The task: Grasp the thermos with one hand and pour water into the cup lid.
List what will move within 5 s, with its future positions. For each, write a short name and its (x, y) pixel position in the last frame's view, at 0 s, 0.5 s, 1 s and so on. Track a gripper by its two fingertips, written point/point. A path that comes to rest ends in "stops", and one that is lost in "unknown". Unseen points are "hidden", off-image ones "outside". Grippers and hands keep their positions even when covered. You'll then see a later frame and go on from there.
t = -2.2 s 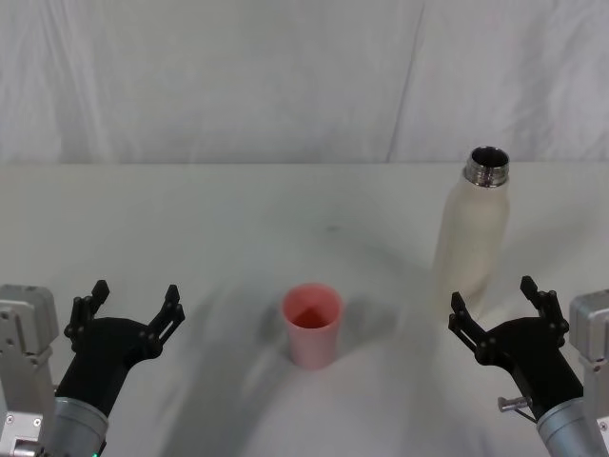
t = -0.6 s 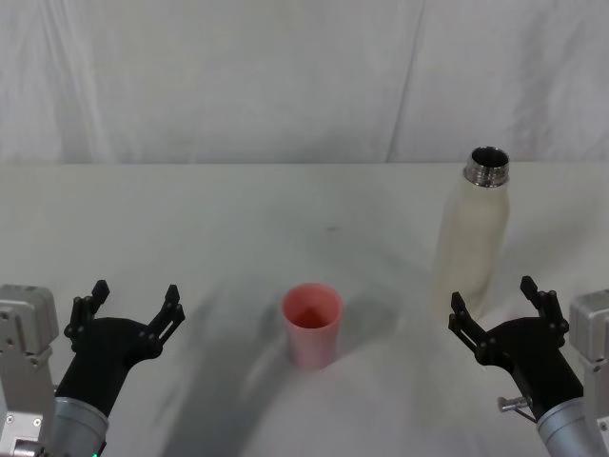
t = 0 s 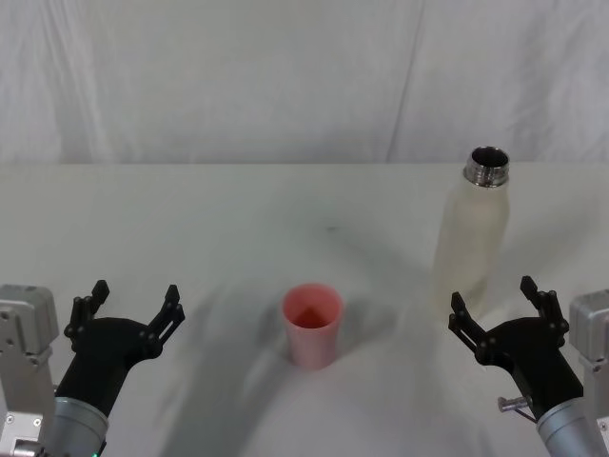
robot's right gripper: (456, 291)/(522, 278) (456, 291)/(522, 278) (456, 291)/(522, 278) (457, 291)/(523, 278) (461, 291)/(526, 279) (465, 287)/(527, 277) (459, 276)/(519, 266) (448, 272)/(507, 261) (442, 269)/(498, 259) (437, 265)/(493, 256) (432, 260)/(487, 251)

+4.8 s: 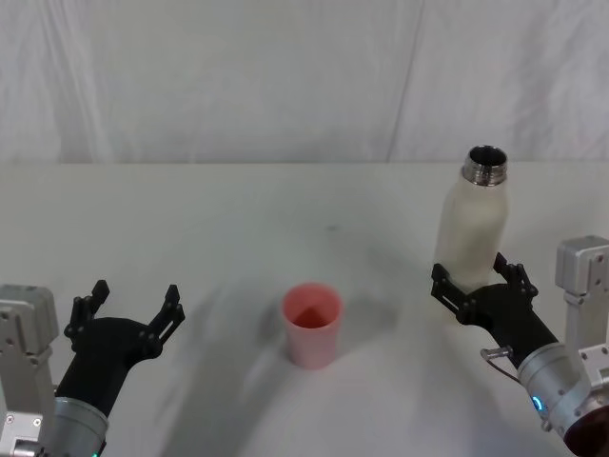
cream thermos bottle: (471, 236) (466, 233) (466, 233) (466, 233) (466, 230) (465, 215) (463, 203) (447, 220) (432, 245) (431, 260) (436, 260)
robot's right gripper: (435, 262)/(491, 254) (428, 257)/(483, 248) (428, 258)/(483, 248) (430, 258)/(482, 249) (429, 257)/(481, 248) (435, 237)/(491, 220) (442, 236)/(499, 204) (432, 248)/(487, 209) (424, 273)/(470, 228) (430, 285)/(466, 237) (442, 278)/(471, 230)

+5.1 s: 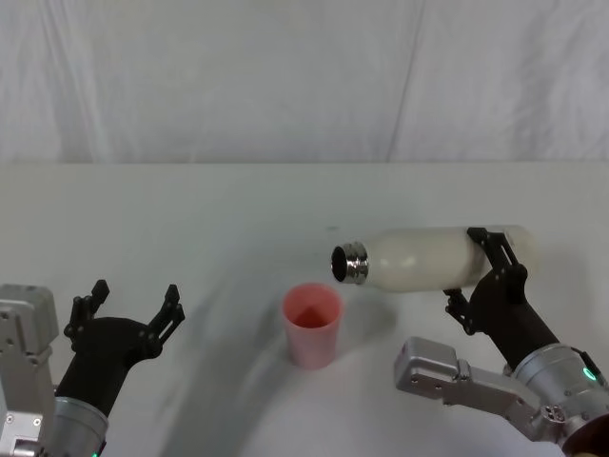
cream thermos bottle: (438, 259) (436, 253) (433, 252) (427, 251) stops
robot's right gripper: (443, 277)/(472, 229) (444, 271)/(470, 223) (440, 267)/(464, 219) (438, 266)/(458, 219) stops

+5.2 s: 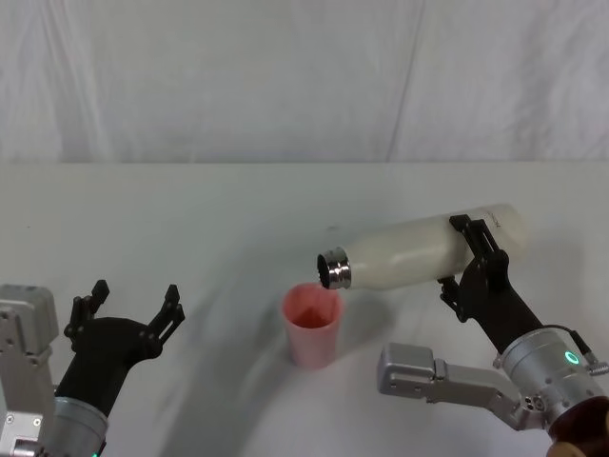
cream thermos bottle: (423, 248) (423, 251) (424, 252) (424, 252) (424, 252) (424, 249) (423, 245) (430, 238) (447, 227) (473, 225) (496, 227)
robot's right gripper: (435, 264)/(454, 217) (435, 266)/(454, 218) (436, 267)/(455, 220) (435, 267)/(454, 220) (436, 267)/(455, 220) (435, 270)/(453, 222) (429, 265)/(454, 216) (428, 258)/(466, 209) (438, 254)/(489, 210) (449, 250)/(509, 215) (466, 254)/(528, 230)

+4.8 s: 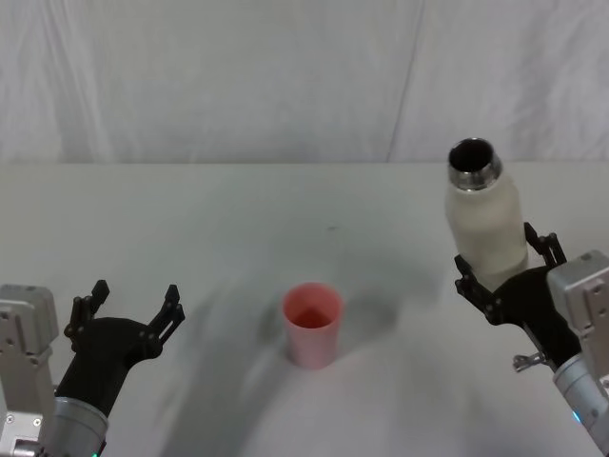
cream thermos bottle: (489, 225) (502, 231) (501, 236) (493, 236) (485, 237) (483, 231) (478, 229) (475, 231) (474, 234) stops
robot's right gripper: (459, 252)/(521, 224) (469, 257)/(530, 240) (463, 263)/(522, 250) (457, 263)/(513, 251) (450, 263)/(504, 251) (449, 256)/(503, 245) (443, 254)/(497, 243) (440, 259)/(493, 248) stops

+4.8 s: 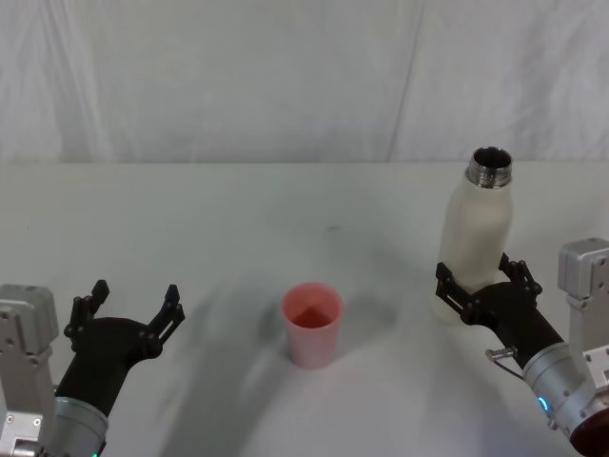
robot's right gripper: (440, 261)/(493, 250) (439, 261)/(495, 249) (439, 261)/(495, 250) (439, 261)/(495, 250) (439, 265)/(495, 254) (442, 267)/(497, 256) (442, 271)/(497, 259) (451, 278)/(507, 266) (457, 279)/(514, 267) (468, 278)/(528, 265) (462, 275)/(526, 257)

